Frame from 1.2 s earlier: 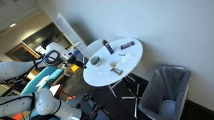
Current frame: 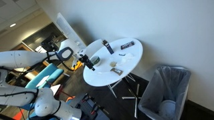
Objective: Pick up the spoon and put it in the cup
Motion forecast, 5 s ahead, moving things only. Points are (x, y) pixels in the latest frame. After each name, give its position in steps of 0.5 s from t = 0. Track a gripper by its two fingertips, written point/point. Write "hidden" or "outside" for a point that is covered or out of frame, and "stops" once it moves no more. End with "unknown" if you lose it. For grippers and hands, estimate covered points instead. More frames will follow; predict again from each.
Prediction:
white plastic spoon: (103, 73) (103, 73) (103, 73) (103, 72) (104, 71) (100, 66) (94, 57) (92, 54) (93, 55) (94, 58) (94, 58)
gripper: (95, 70)/(93, 66) (100, 72)/(100, 66) (101, 74)/(103, 68) (103, 75)/(105, 70) (104, 72)/(105, 70) (102, 67)/(102, 66) (94, 57)/(94, 56) (92, 52)/(92, 51) (94, 55)/(94, 54) (95, 57)/(95, 56) (95, 57)/(94, 57)

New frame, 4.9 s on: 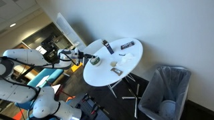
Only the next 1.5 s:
gripper: (95, 57)/(94, 57) (95, 58)/(94, 57) (93, 57)/(91, 55) (88, 56)/(86, 54)

